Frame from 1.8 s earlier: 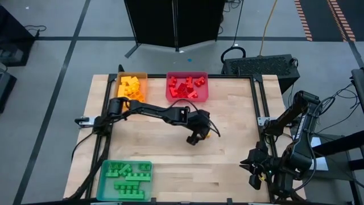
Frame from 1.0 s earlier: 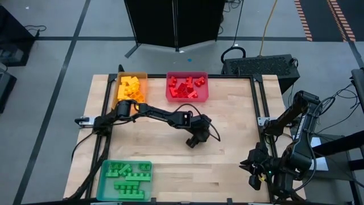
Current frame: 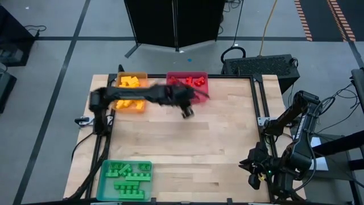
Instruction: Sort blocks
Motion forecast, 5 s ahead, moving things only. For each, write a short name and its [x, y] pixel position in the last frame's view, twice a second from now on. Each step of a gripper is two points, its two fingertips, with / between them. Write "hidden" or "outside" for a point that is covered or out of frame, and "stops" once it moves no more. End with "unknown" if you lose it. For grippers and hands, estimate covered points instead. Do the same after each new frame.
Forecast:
yellow block: hidden [134, 96] [128, 104] [129, 105] stops
robot's left gripper: [190, 100]/[192, 104] [140, 82]/[144, 85] [126, 92]/[131, 94] [128, 91]/[133, 93] [131, 89]/[140, 91] [128, 70]/[130, 75] [82, 86]/[76, 97] [94, 101]/[87, 111] [105, 111]/[100, 122] [112, 99]/[113, 110] [121, 90]/[121, 100]
robot's right gripper: [239, 165]/[240, 163] [239, 164]/[239, 162] [237, 162]/[238, 159] [236, 163]/[237, 161] [235, 159]/[236, 157] [252, 119]/[252, 116] [296, 148]/[292, 145] [293, 144]/[290, 142] [286, 153]/[283, 151] [282, 156]/[279, 154] [282, 154]/[279, 152]

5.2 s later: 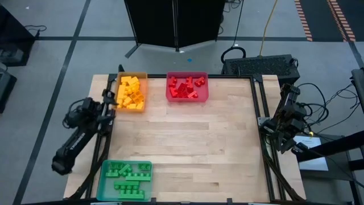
robot's left gripper: [120, 103]/[117, 115] [135, 101]/[134, 111] [143, 121]/[140, 131] [145, 117]/[144, 126] [145, 126]/[143, 135] [145, 126]/[143, 135] [145, 126]/[143, 136] [145, 122]/[143, 132] [145, 125]/[142, 135] [145, 119]/[144, 129] [145, 118]/[144, 128]
robot's right gripper: [282, 154]/[279, 152] [275, 159]/[273, 157] [254, 156]/[252, 154] [249, 157]/[247, 155] [245, 154]/[243, 152] [236, 143]/[236, 140] [226, 129]/[226, 127] [235, 135]/[234, 133] [235, 129]/[234, 127] [230, 126]/[230, 124] [229, 127]/[228, 124]

